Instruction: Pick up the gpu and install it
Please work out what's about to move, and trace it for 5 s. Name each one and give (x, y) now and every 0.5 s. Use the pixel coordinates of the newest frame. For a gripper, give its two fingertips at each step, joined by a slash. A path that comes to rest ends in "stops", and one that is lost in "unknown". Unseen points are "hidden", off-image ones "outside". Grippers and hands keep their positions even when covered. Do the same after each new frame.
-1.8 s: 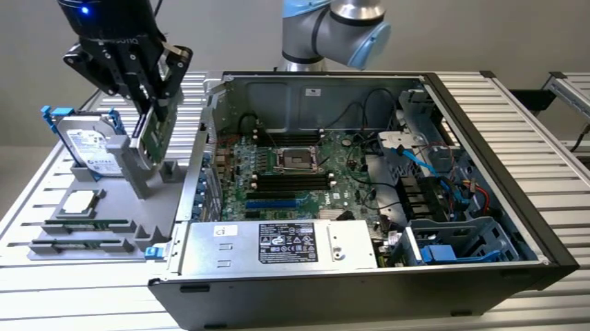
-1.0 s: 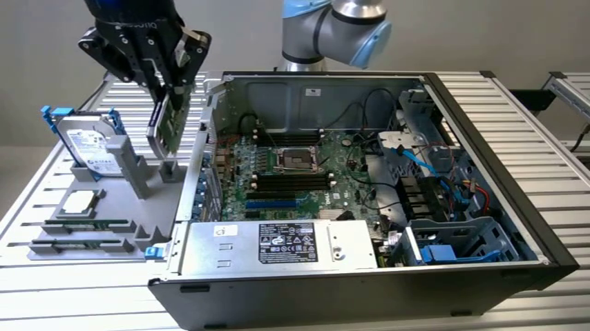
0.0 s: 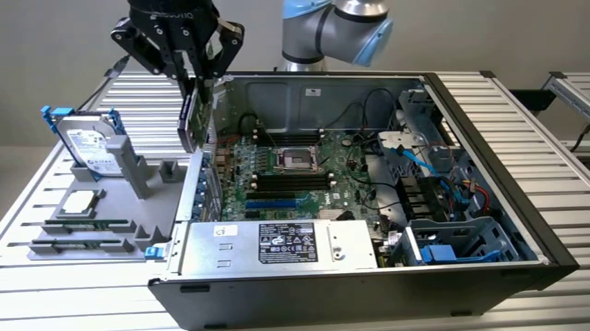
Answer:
graphics card: (197, 110) (213, 112) (227, 114) (238, 117) (249, 120) (259, 123) (265, 123) (269, 124) (274, 124) (277, 125) (281, 125)
gripper: (206, 98)/(193, 97) (224, 98)/(211, 98) (242, 102)/(229, 101) (258, 106)/(244, 105) (263, 109)/(249, 109) (265, 110)/(252, 111) (269, 111)/(256, 112) (274, 112)/(261, 113) (278, 113)/(265, 115) (282, 114)/(270, 116) (285, 115)/(273, 117)

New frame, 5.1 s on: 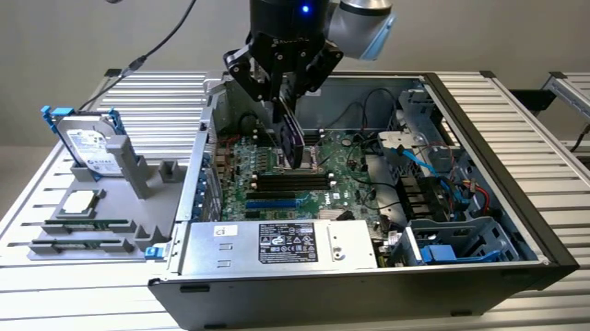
gripper: (286, 115)/(274, 118) (288, 116)/(276, 119) (289, 117)/(278, 121) (290, 118)/(279, 122) (290, 119)/(280, 124) (290, 121)/(281, 126) (291, 124)/(282, 129) (291, 124)/(283, 130) (292, 126)/(284, 132) stops

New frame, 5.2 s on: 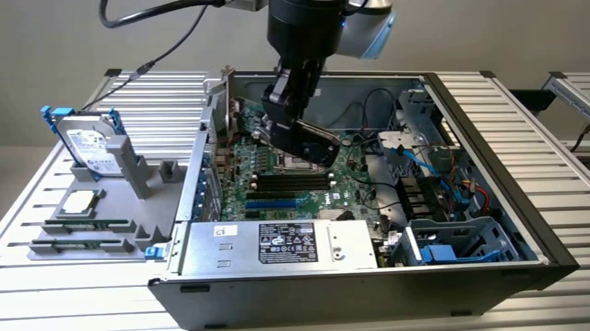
graphics card: (280, 130) (281, 131) (284, 132) (288, 135) (292, 138) (296, 142) (293, 141) (291, 140) (289, 140) (289, 144) (289, 147)
gripper: (291, 129)/(286, 136) (291, 130)/(287, 137) (293, 130)/(290, 138) (298, 131)/(296, 139) (302, 132)/(302, 140) (304, 135)/(305, 143) (301, 134)/(302, 142) (298, 133)/(299, 141) (296, 133)/(297, 141) (296, 136)/(297, 144) (295, 139)/(296, 147)

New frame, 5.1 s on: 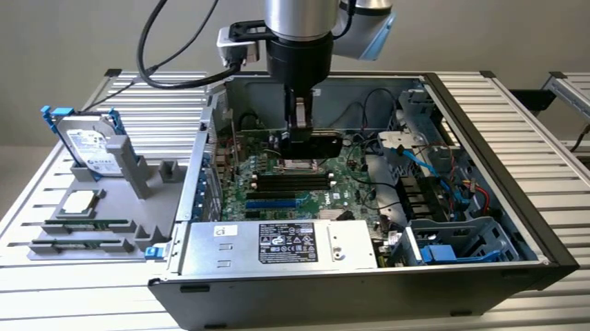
graphics card: (289, 147) (287, 148) (286, 148) (285, 149) (283, 150) (282, 151) (281, 153) (279, 156) (277, 160) (276, 163) (275, 167)
gripper: (295, 139)/(296, 147) (294, 140)/(295, 148) (293, 141)/(294, 149) (293, 141)/(294, 149) (293, 142)/(294, 150) (290, 144)/(291, 152) (287, 146)/(288, 154) (285, 147)/(286, 155) (283, 151)/(283, 159) (282, 155)/(282, 163) (281, 159)/(282, 168)

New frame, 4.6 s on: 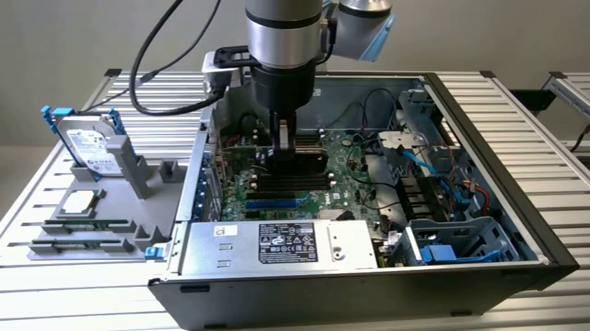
graphics card: (276, 164) (275, 167) (275, 171) (274, 175) (274, 178) (274, 179) (273, 180) (272, 181) (271, 183) stops
gripper: (281, 156)/(282, 164) (281, 160)/(282, 169) (281, 165)/(282, 173) (281, 168)/(281, 177) (280, 171)/(281, 179) (279, 173)/(279, 181) (279, 173)/(279, 181) (278, 175)/(279, 183) stops

